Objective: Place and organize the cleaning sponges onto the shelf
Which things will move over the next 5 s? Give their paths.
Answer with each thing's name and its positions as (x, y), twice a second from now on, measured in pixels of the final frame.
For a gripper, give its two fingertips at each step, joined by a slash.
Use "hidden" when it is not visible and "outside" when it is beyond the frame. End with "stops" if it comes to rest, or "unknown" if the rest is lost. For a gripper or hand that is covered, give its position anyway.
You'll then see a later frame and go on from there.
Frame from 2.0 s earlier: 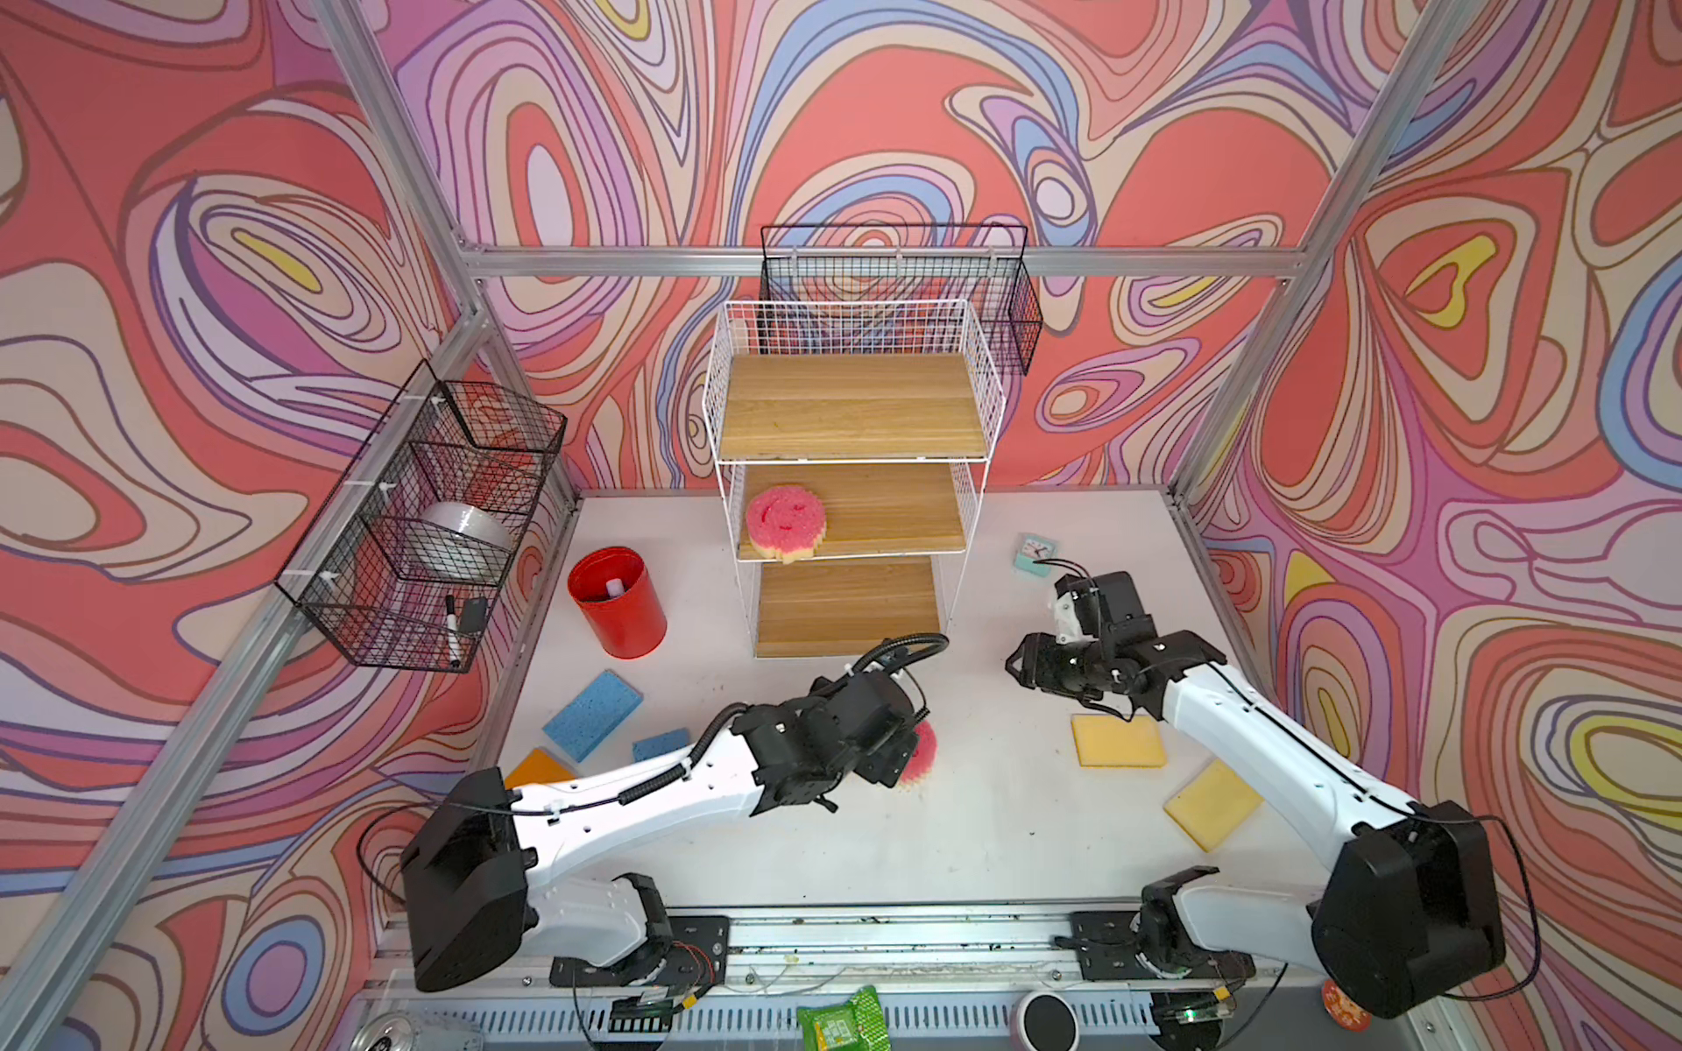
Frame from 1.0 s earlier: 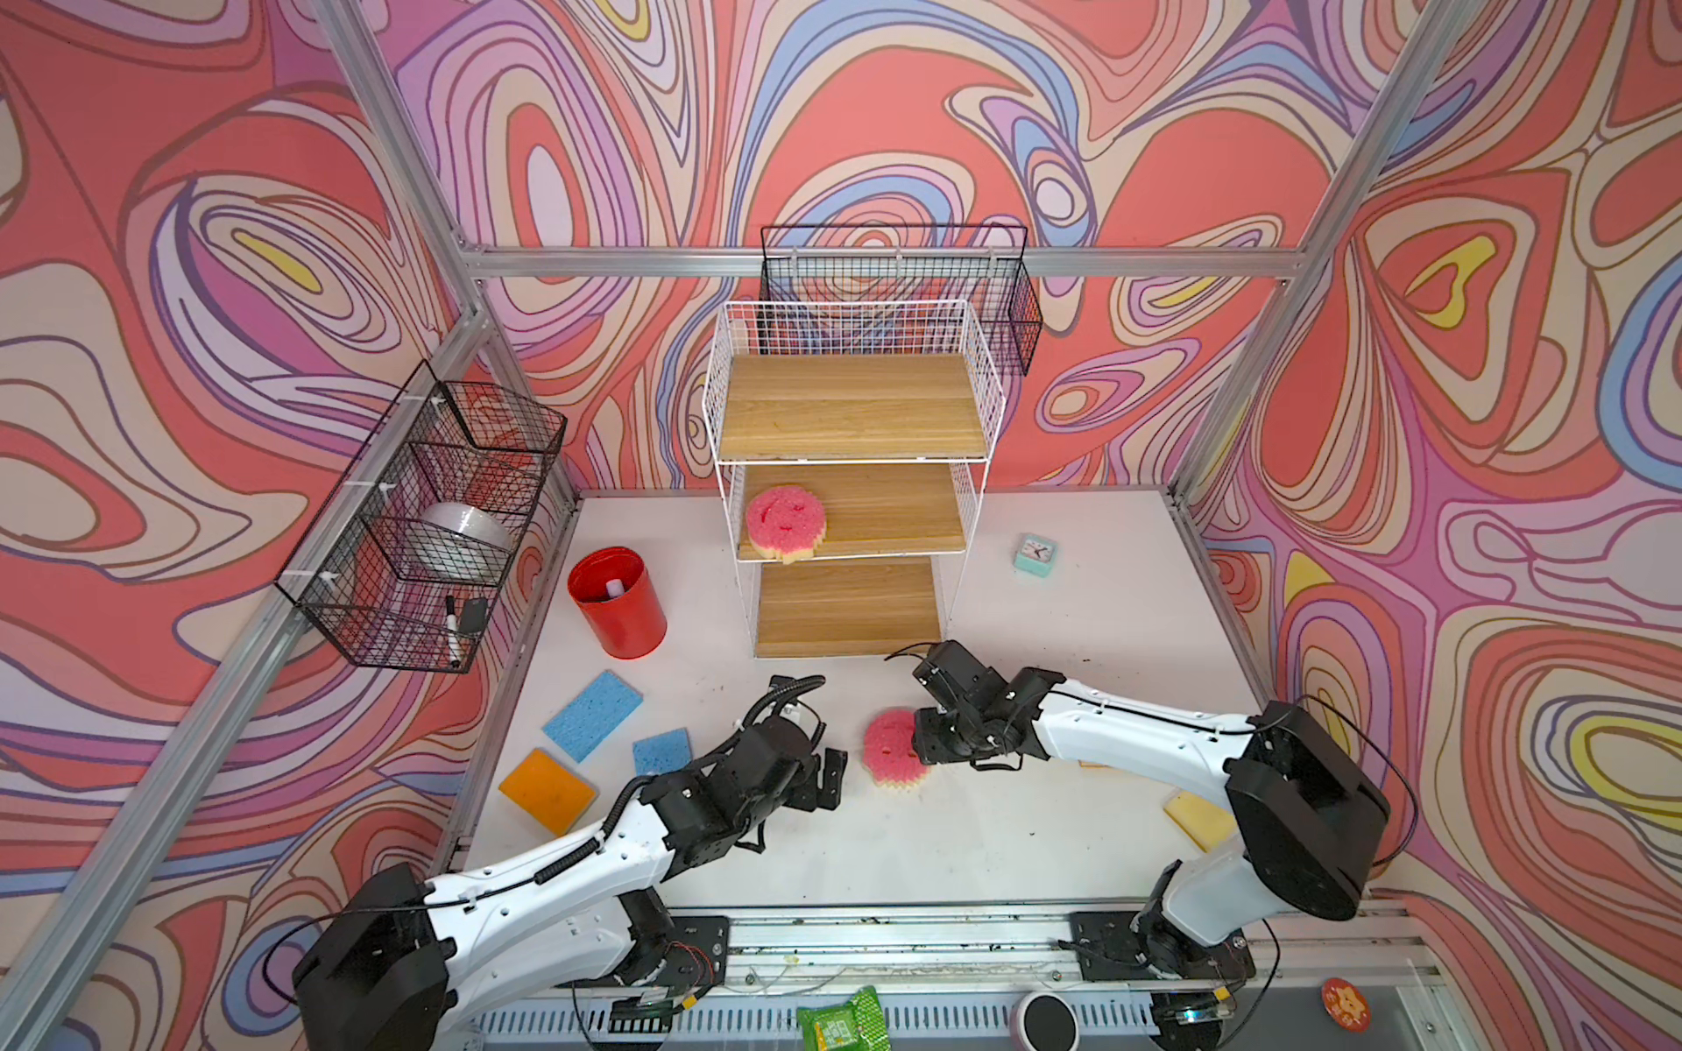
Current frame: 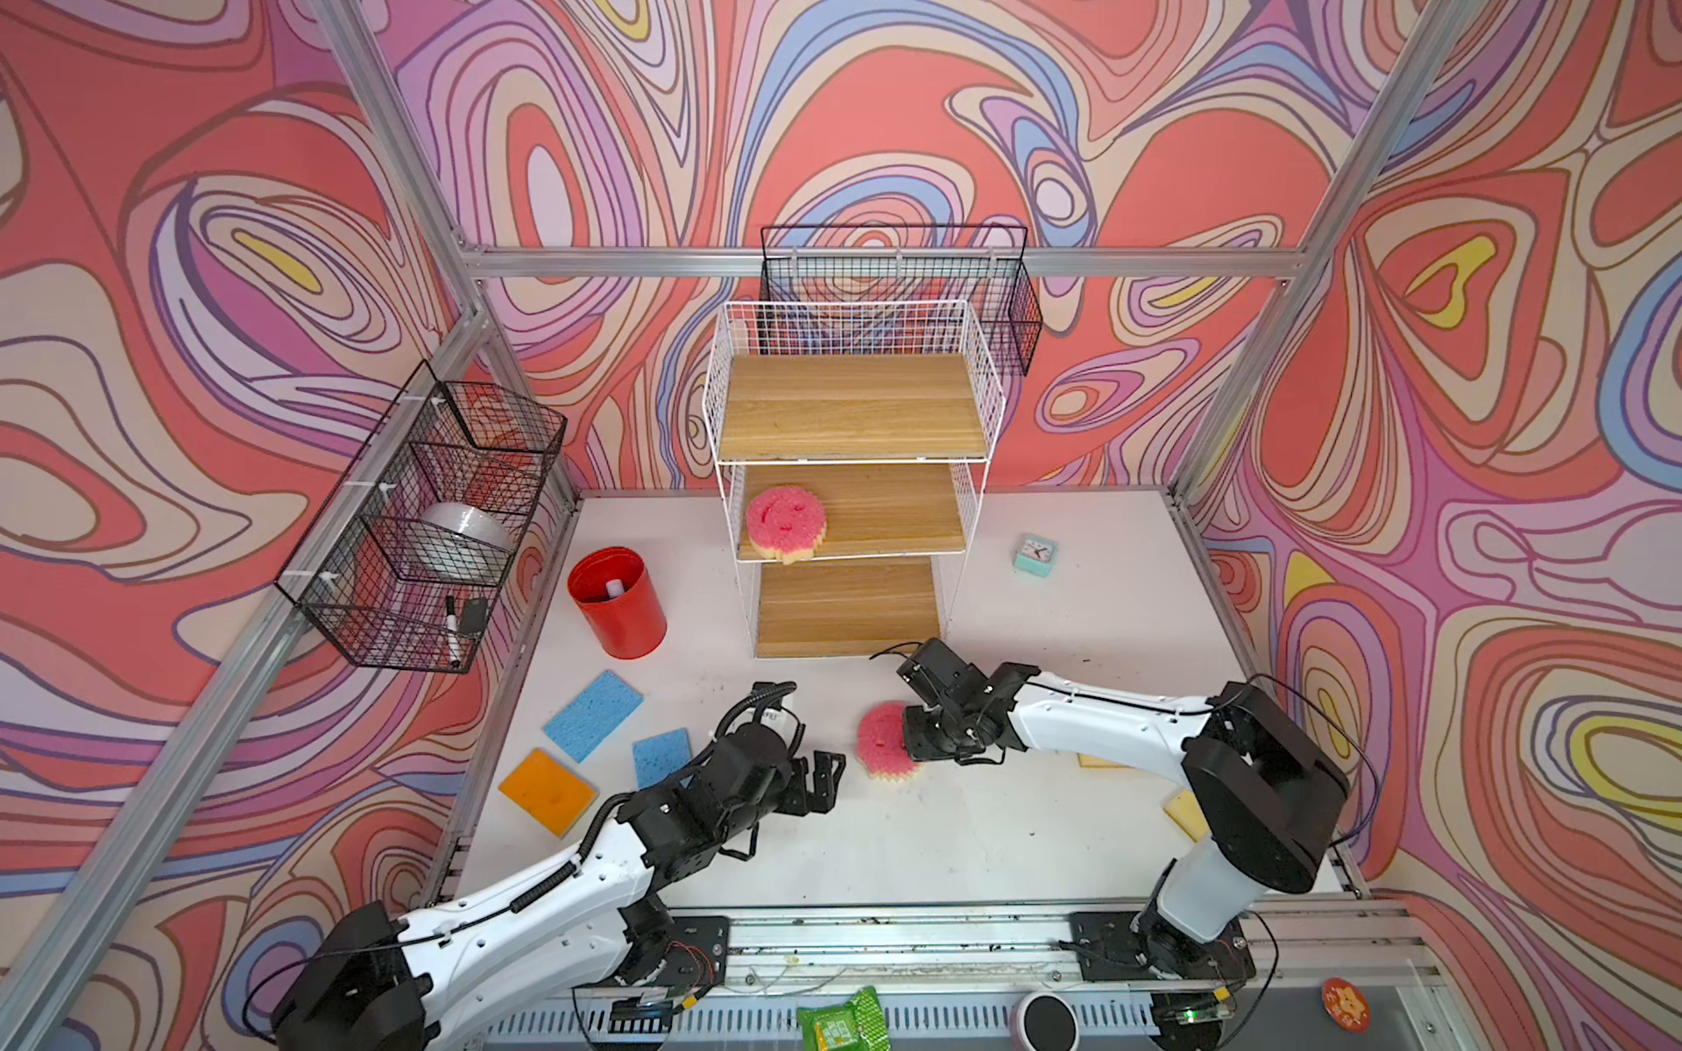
round pink sponge: (891, 738) (893, 725) (889, 703) (880, 675) (878, 669) (877, 664) (876, 663) (871, 660) (872, 639) (875, 614) (877, 588)
robot's left gripper: (785, 753)/(843, 760) (793, 753)/(846, 758) (810, 742)/(851, 746) (837, 709)/(872, 714) (851, 697)/(869, 697) (846, 696)/(871, 697) (848, 697)/(864, 697) (849, 693)/(862, 693) (844, 690)/(856, 690) (839, 680)/(851, 680) (849, 624)/(859, 620)
robot's right gripper: (908, 743)/(928, 742) (916, 739)/(928, 738) (912, 690)/(925, 689) (905, 681)/(917, 679) (902, 676)/(915, 675) (898, 671)/(912, 669) (896, 671)/(911, 669) (891, 670)/(922, 666) (894, 664)/(929, 660) (911, 653)/(946, 649) (957, 648)/(994, 645)

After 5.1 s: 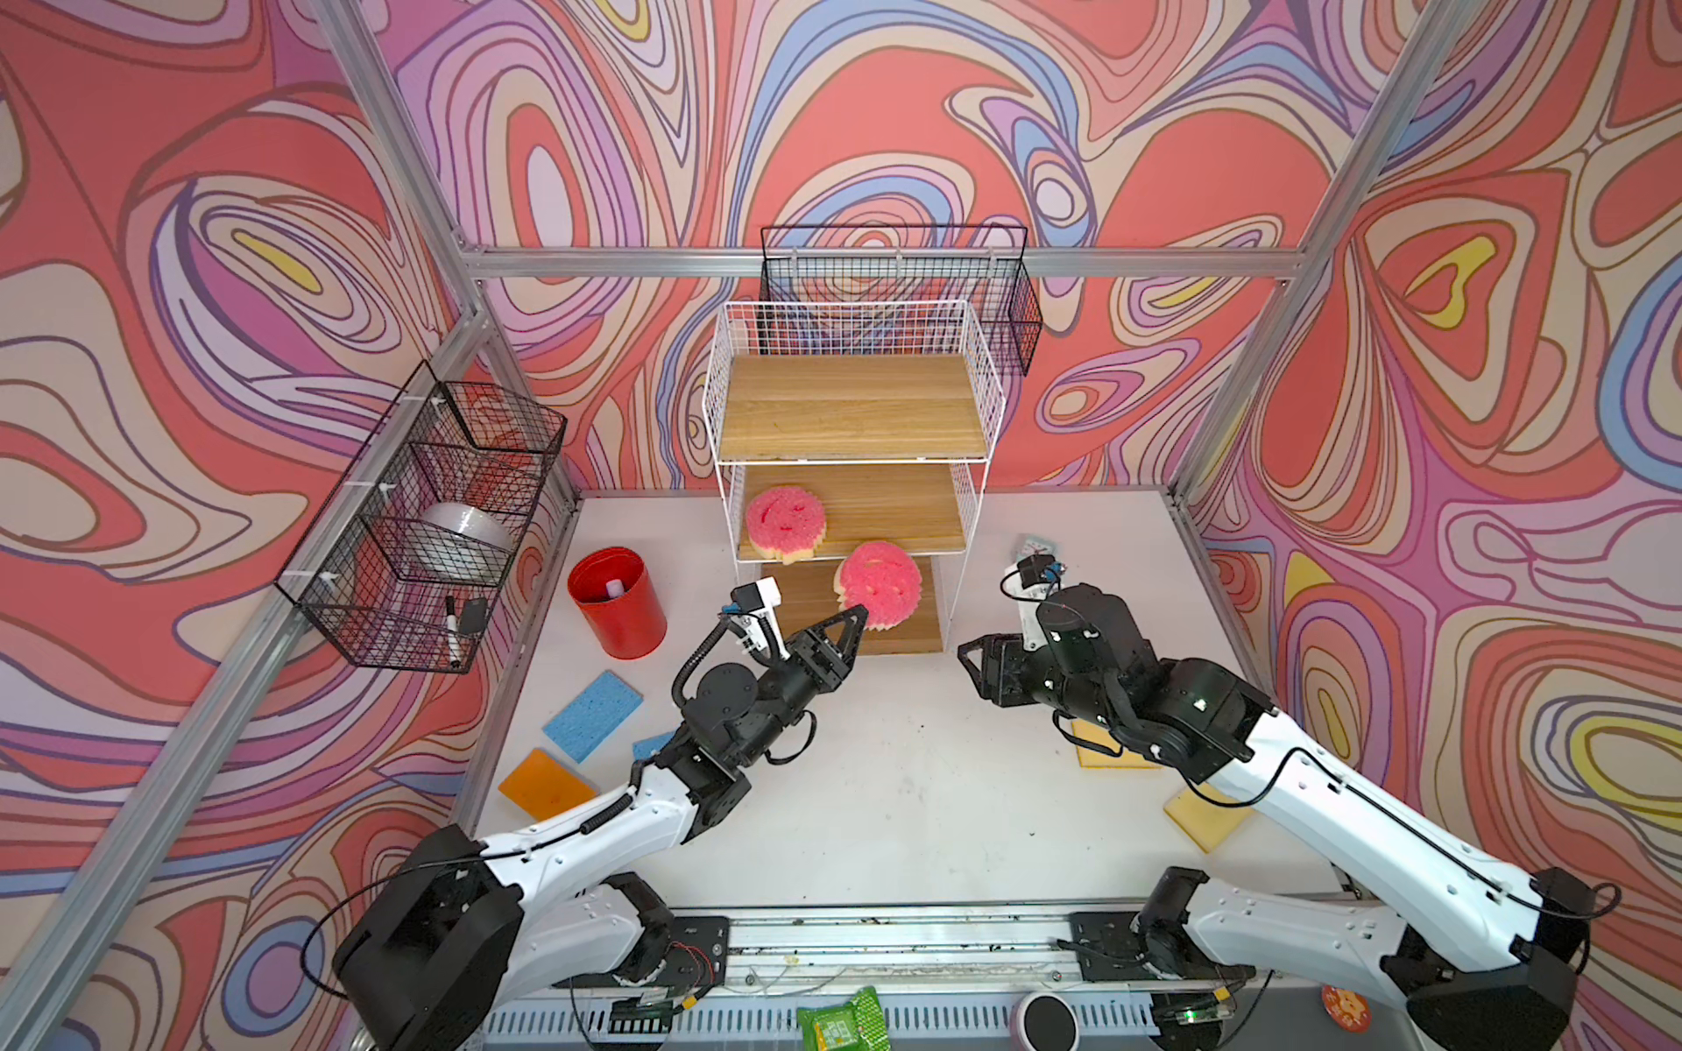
round pink sponge: (878, 583) (876, 540) (875, 516) stops
robot's left gripper: (855, 614)/(865, 610) (857, 563)/(867, 557) (858, 547)/(867, 539) (854, 542)/(868, 529) (844, 546)/(865, 526) (834, 567)/(856, 547) (820, 579)/(841, 561) (800, 606)/(837, 592) (755, 689)/(809, 681) (686, 757)/(757, 741) (633, 792)/(703, 761)
robot's right gripper: (960, 651)/(997, 648) (967, 660)/(1003, 658) (969, 661)/(1006, 659) (972, 659)/(1009, 657) (971, 659)/(1008, 657) (961, 661)/(989, 658) (943, 649)/(960, 648) (927, 649)/(952, 647) (946, 699)/(982, 695) (921, 709)/(956, 704) (897, 718)/(929, 711)

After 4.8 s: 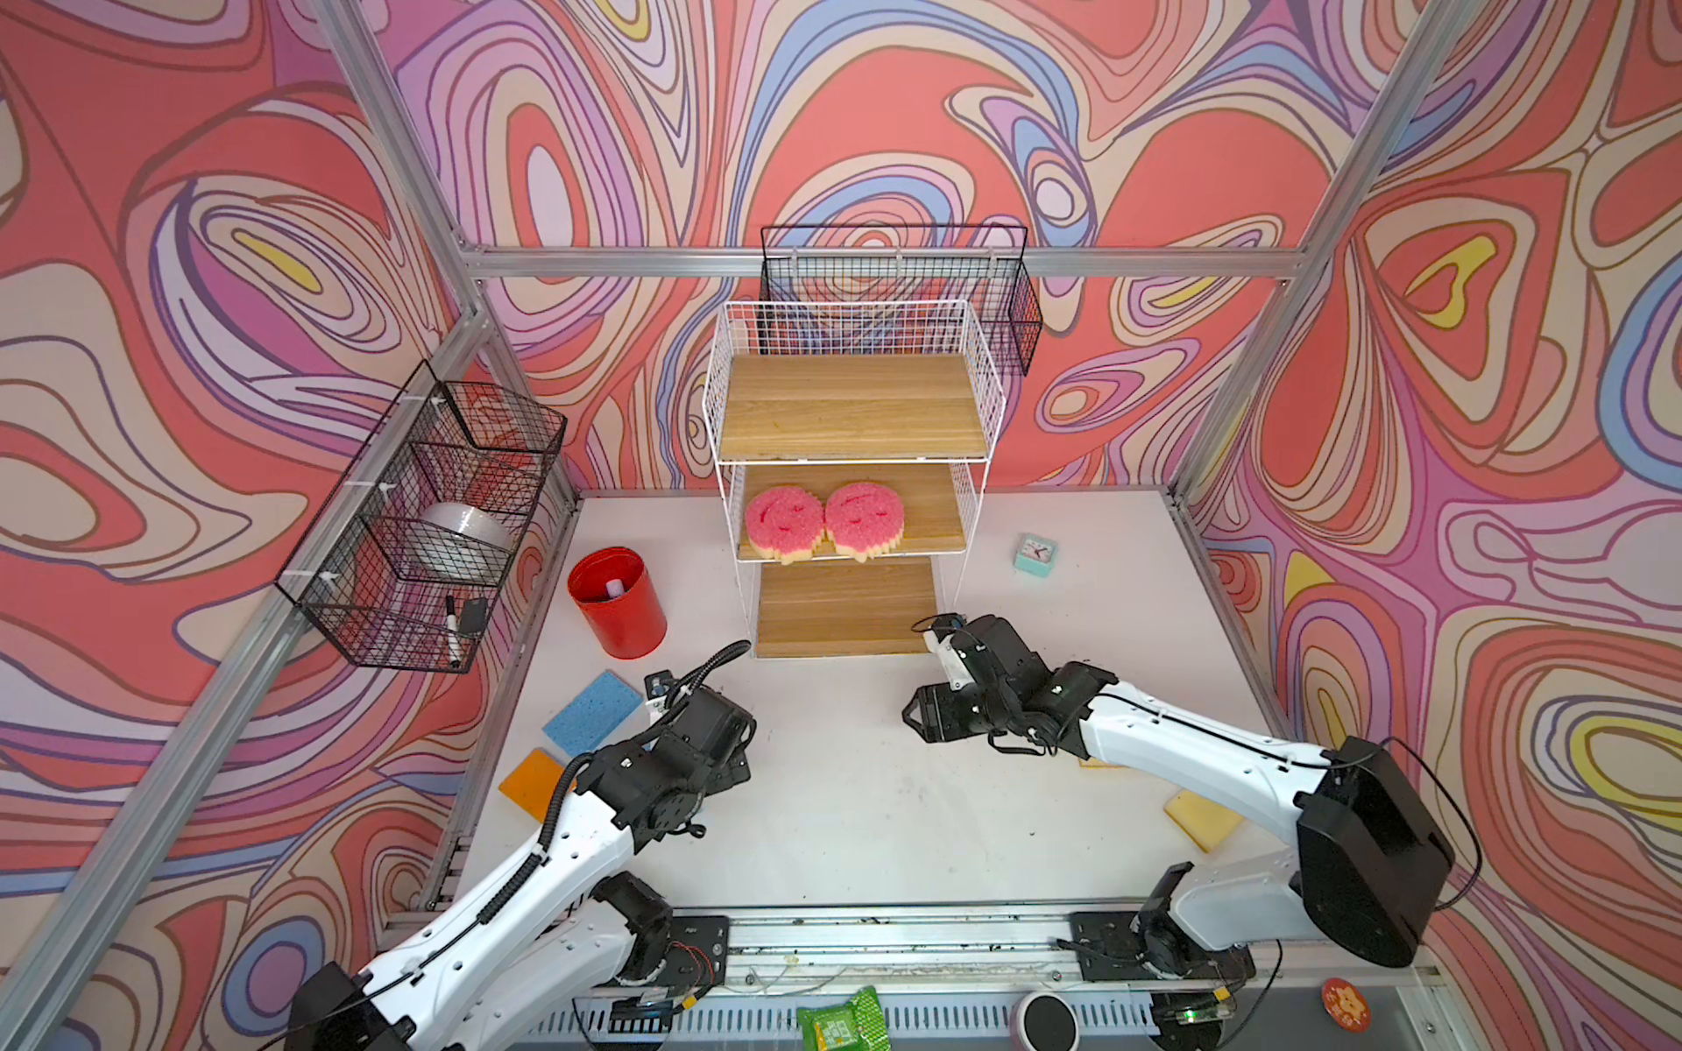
blue rectangular sponge: hidden (668, 778) hidden (678, 772) (720, 741) (781, 723) (785, 653) (775, 569) (782, 503) (793, 442) (804, 381)
robot's left gripper: (653, 770)/(726, 747) (627, 814)/(692, 775) (647, 814)/(705, 780) (673, 799)/(705, 781) (715, 774)/(747, 762) (763, 759)/(796, 755) (784, 679)/(821, 681) (745, 613)/(788, 619) (776, 491)/(826, 501) (759, 442)/(810, 449) (768, 416)/(816, 419)
robot's right gripper: (905, 716)/(938, 710) (899, 722)/(930, 715) (897, 718)/(927, 711) (899, 717)/(929, 710) (914, 702)/(942, 701) (916, 693)/(937, 695) (933, 696)/(954, 700) stops

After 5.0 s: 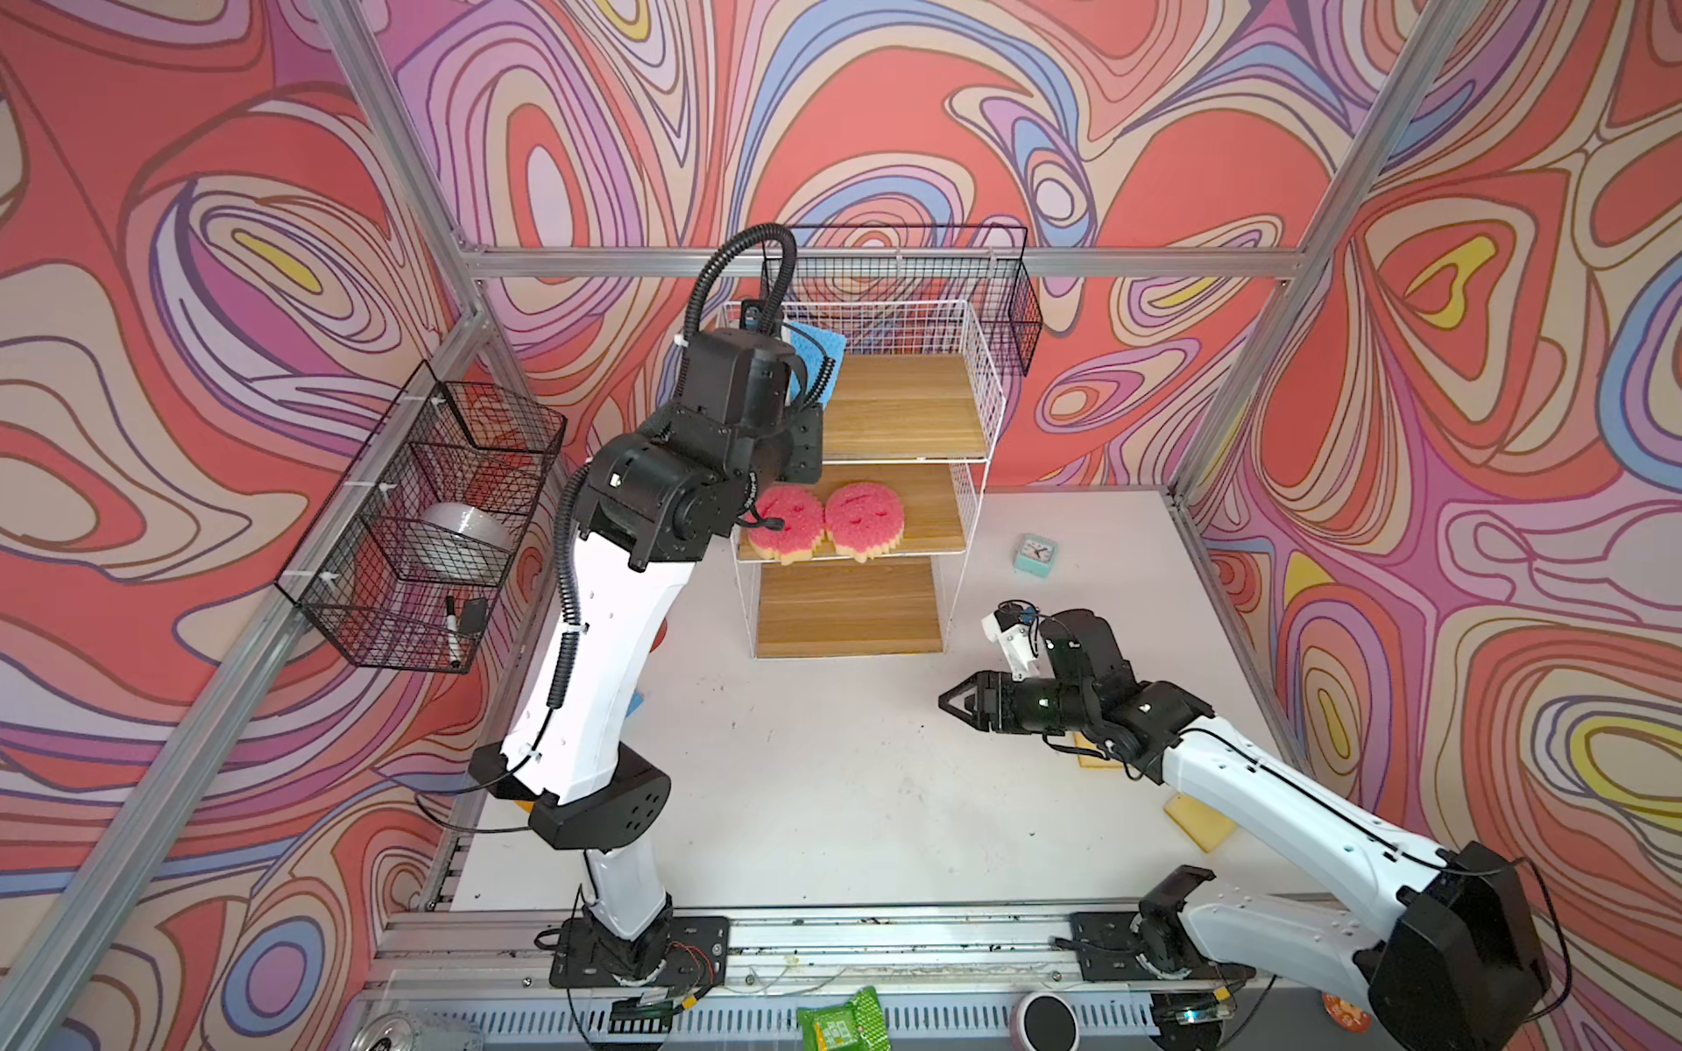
blue rectangular sponge: (804, 381) (792, 385) (780, 390) (779, 402) (782, 413) (778, 413) hidden hidden hidden hidden hidden
robot's left gripper: (768, 416)/(816, 419) (753, 412)/(800, 414) (747, 417)/(794, 419) (739, 421)/(805, 423) (740, 421)/(801, 421) (746, 414)/(820, 417) (820, 386)/(856, 392) (832, 383)/(864, 389) (824, 391)/(856, 396) (806, 388)/(837, 393) (797, 382)/(857, 394)

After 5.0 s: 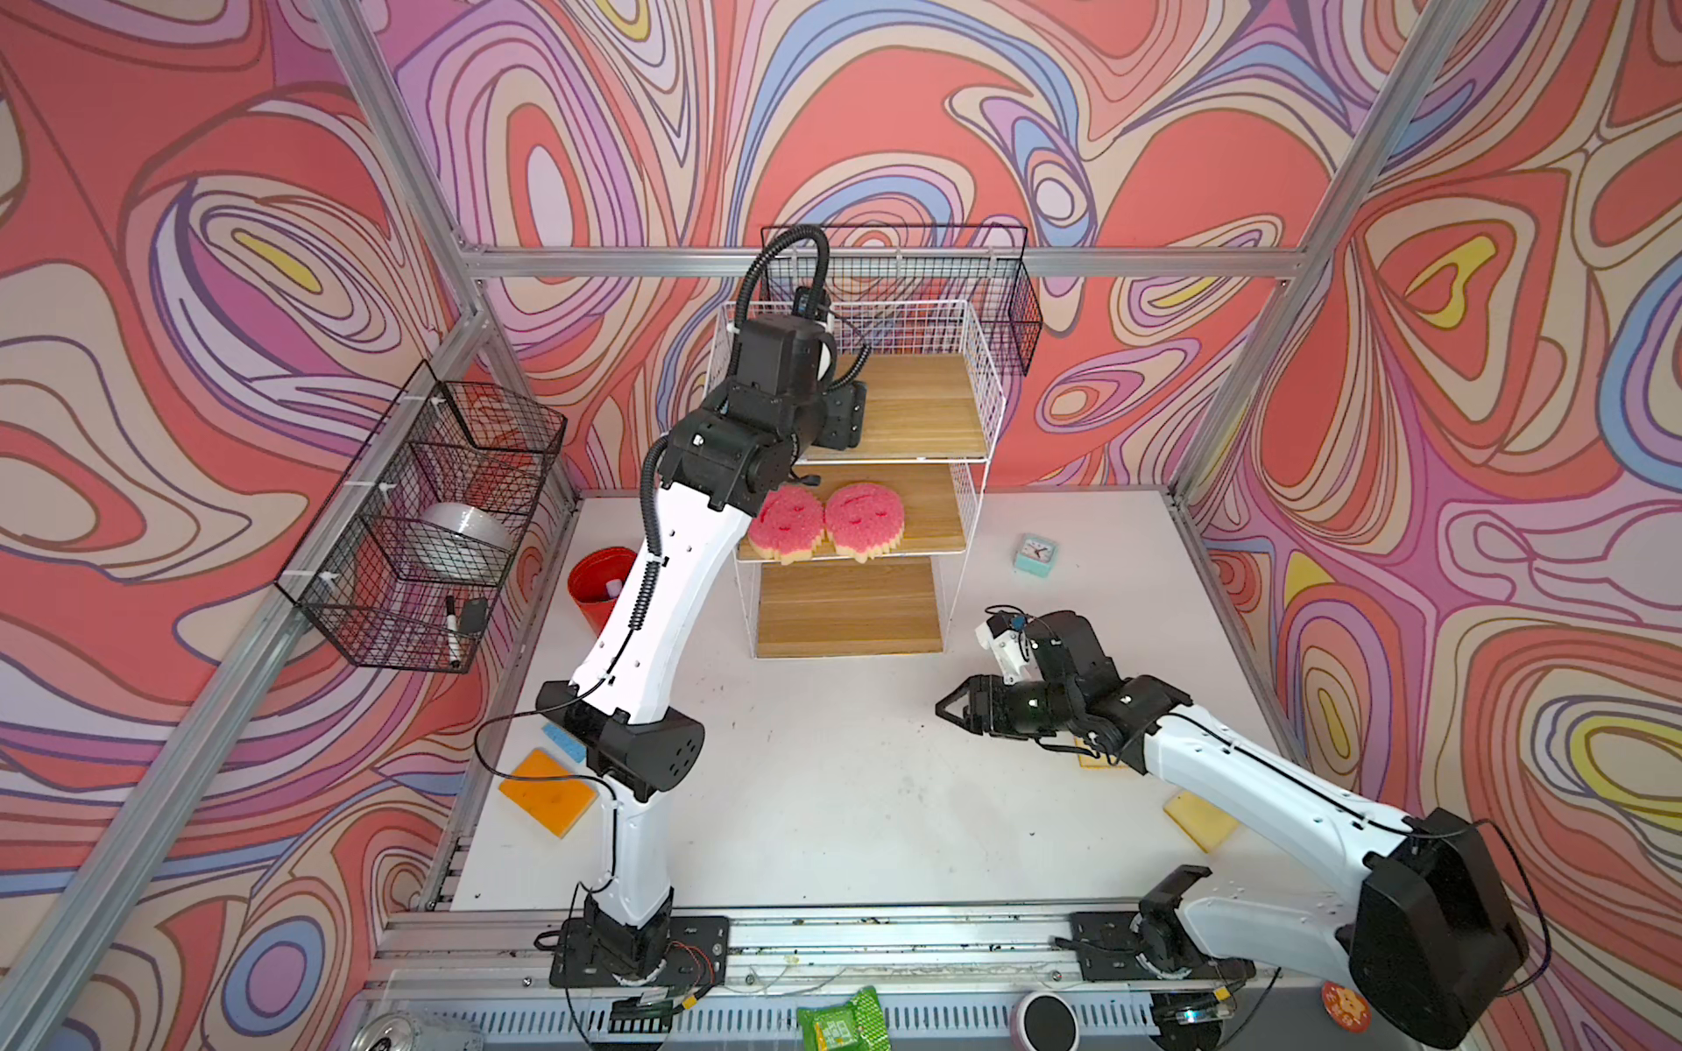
robot's left gripper: (797, 382)/(857, 394) (789, 355)/(853, 365) (686, 505)/(754, 509) (606, 678)/(691, 660) (598, 742)/(665, 701) (588, 727)/(645, 681) (588, 723)/(642, 681) (580, 720)/(634, 683) (583, 716)/(631, 687) (594, 708)/(632, 687) (626, 693)/(666, 676)
robot's right gripper: (937, 709)/(962, 713) (939, 709)/(963, 713) (942, 701)/(966, 705) (934, 694)/(962, 698) (910, 699)/(951, 705) (894, 708)/(937, 706) stops

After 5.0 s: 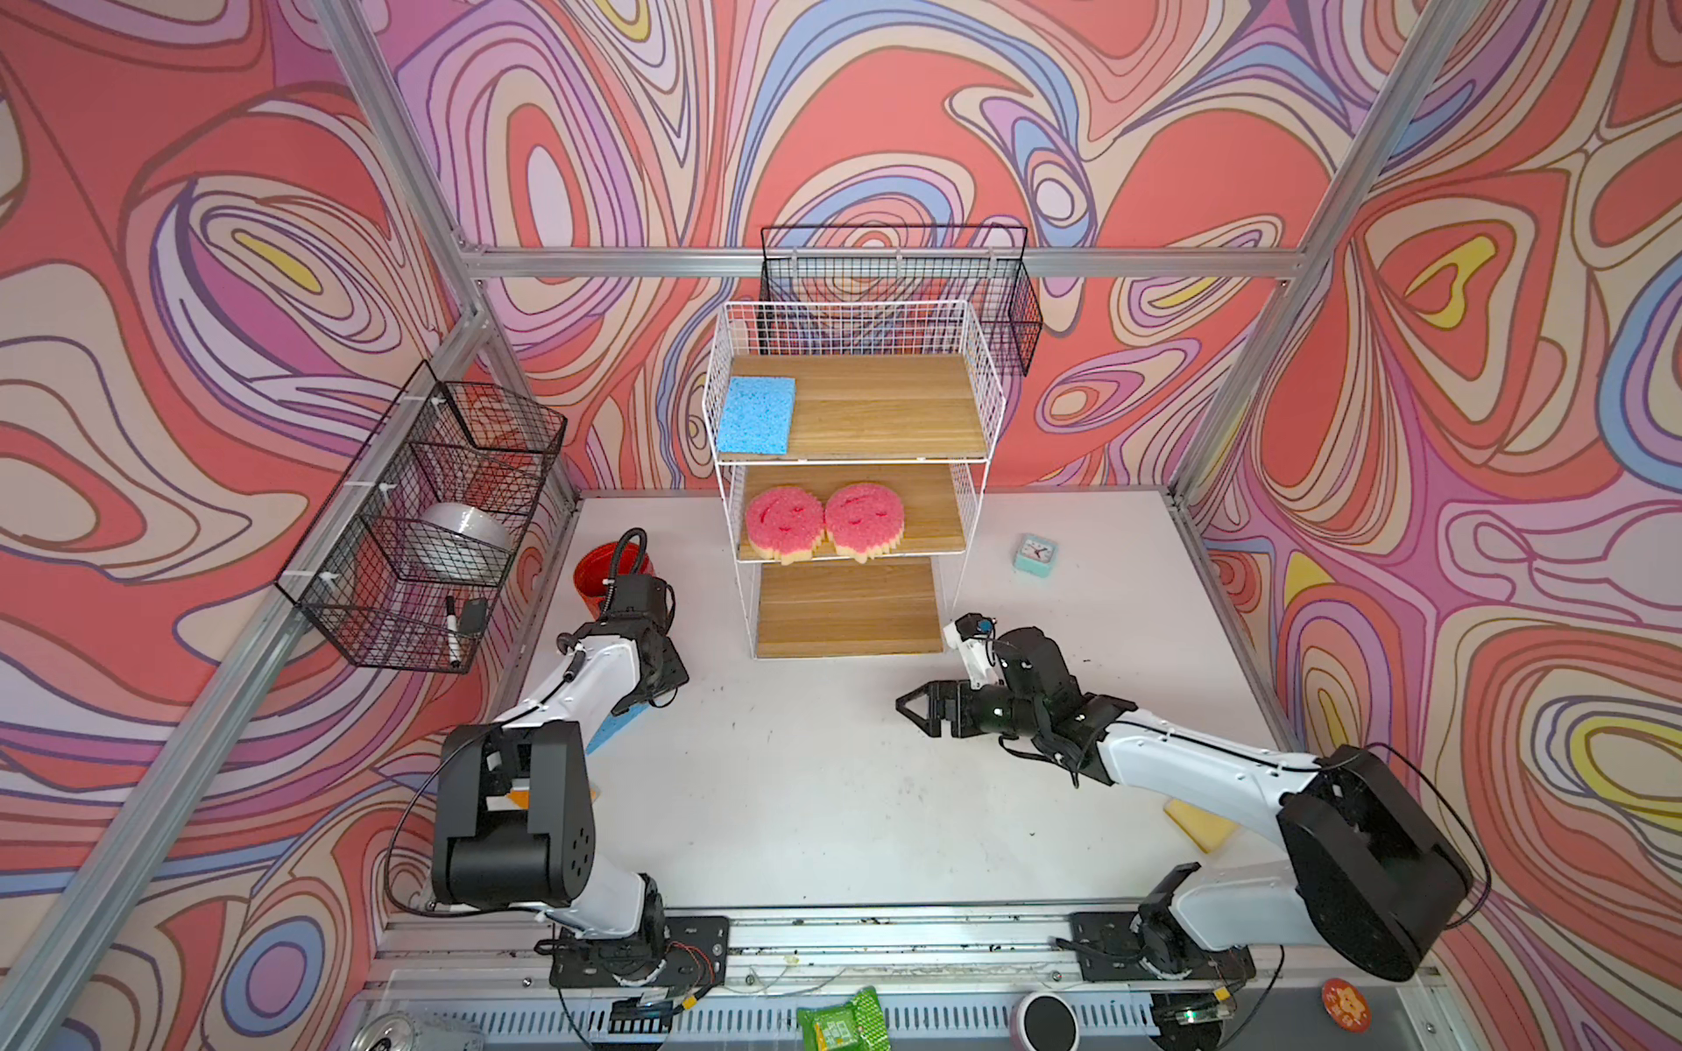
blue rectangular sponge: (602, 712) (602, 708) (606, 703) (610, 701) (610, 702) (610, 702) (614, 716) (669, 718) hidden hidden (904, 775)
robot's left gripper: (626, 693)/(666, 676) (609, 706)/(669, 684) (612, 695)/(665, 678) (625, 700)/(657, 690) (633, 698)/(649, 693) (640, 693)/(641, 693) (651, 688)/(652, 688) (708, 704)/(709, 703) (805, 740)/(806, 741) (881, 772)/(882, 775) (892, 746)/(914, 793)
robot's right gripper: (897, 704)/(938, 700) (898, 706)/(940, 702) (898, 708)/(939, 703) (898, 708)/(940, 703) (898, 708)/(939, 703) (899, 708)/(940, 703) (903, 700)/(944, 695) (917, 690)/(956, 687) (992, 679)/(1026, 699) (1025, 690)/(1053, 726) (1029, 693)/(1062, 721)

